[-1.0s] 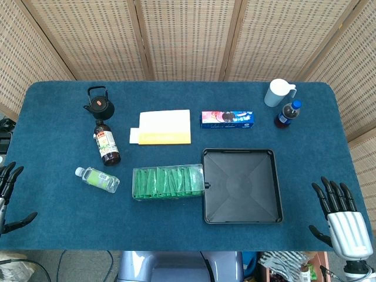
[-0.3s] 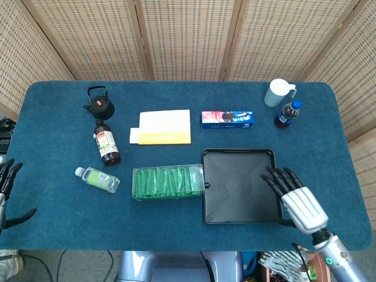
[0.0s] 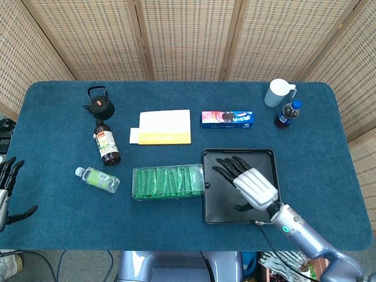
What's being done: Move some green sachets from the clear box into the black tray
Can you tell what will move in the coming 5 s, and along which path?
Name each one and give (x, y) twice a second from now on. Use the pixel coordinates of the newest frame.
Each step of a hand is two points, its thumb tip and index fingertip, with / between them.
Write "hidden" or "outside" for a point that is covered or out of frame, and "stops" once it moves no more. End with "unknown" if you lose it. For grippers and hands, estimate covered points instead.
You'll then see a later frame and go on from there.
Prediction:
clear box with hinged lid: (168, 182) (168, 182) (168, 182) (167, 181) (165, 179) (164, 171) (165, 168) stops
right robot hand: (234, 207)/(213, 167) (183, 203)/(156, 169) (175, 198)/(152, 164) (174, 191)/(155, 162) (173, 174)/(158, 150) (175, 153)/(165, 134) (172, 165)/(156, 143) (166, 180)/(154, 168) (166, 184)/(155, 175) (170, 184)/(158, 177) (172, 184)/(162, 177)

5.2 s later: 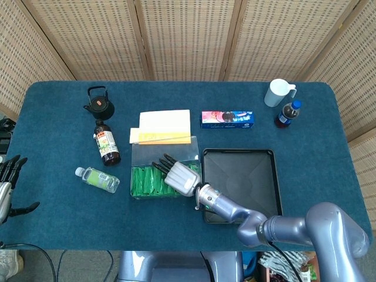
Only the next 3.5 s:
green sachet: (166, 181) (166, 184) (164, 183) (161, 182) (168, 176) (199, 169) (231, 171) (237, 172)
green sachet: (170, 181) (169, 184) (166, 184) (163, 183) (169, 177) (199, 171) (235, 178) (244, 185)
green sachet: (172, 181) (172, 184) (169, 184) (165, 183) (170, 178) (200, 173) (236, 183) (248, 193)
right robot hand: (172, 183)/(163, 177) (170, 184)/(163, 179) (167, 182)/(161, 177) (164, 177)/(159, 173) (171, 170)/(166, 166) (203, 165)/(199, 160) (242, 169)/(231, 157) (255, 173)/(234, 149)

